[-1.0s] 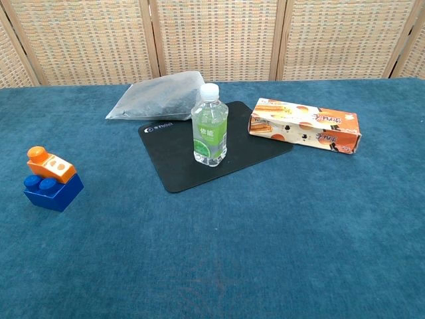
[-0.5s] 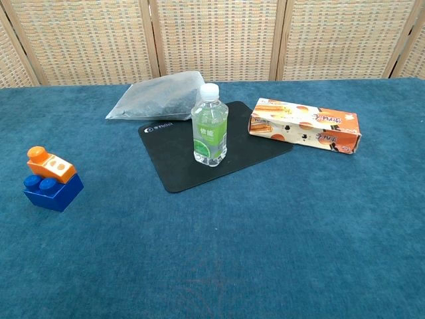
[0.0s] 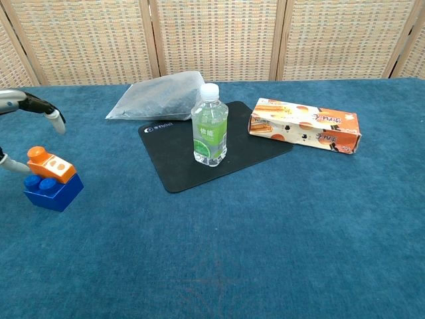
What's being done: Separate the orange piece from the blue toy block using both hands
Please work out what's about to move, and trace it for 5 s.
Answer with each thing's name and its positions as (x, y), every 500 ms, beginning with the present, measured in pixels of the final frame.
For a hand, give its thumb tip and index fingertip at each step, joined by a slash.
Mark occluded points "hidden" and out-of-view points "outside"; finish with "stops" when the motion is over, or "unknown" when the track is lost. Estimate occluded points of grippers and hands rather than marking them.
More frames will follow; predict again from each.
orange toy piece: (51, 165) (51, 165) (50, 159) (51, 72) (116, 23) (178, 22) (195, 33) (196, 39) (120, 31) (65, 78) (41, 138)
blue toy block: (54, 189) (54, 189) (54, 184) (72, 90) (141, 19) (203, 17) (221, 23) (231, 17) (304, 40) (328, 89) (299, 135)
left robot hand: (29, 169)/(62, 132) (42, 174)/(67, 148) (49, 169)/(59, 151) (52, 72)/(54, 60) (116, 9)/(121, 5) (178, 5)/(181, 7) (195, 17)/(198, 19) (195, 29)/(196, 25) (121, 23)/(118, 17) (66, 75)/(67, 62) (48, 126)/(54, 110)
right robot hand: outside outside outside outside (419, 60)/(424, 0) (305, 43)/(299, 0) (246, 41)/(234, 0) (239, 24)/(226, 0) (316, 55)/(305, 14) (345, 105)/(326, 59) (340, 140)/(311, 93)

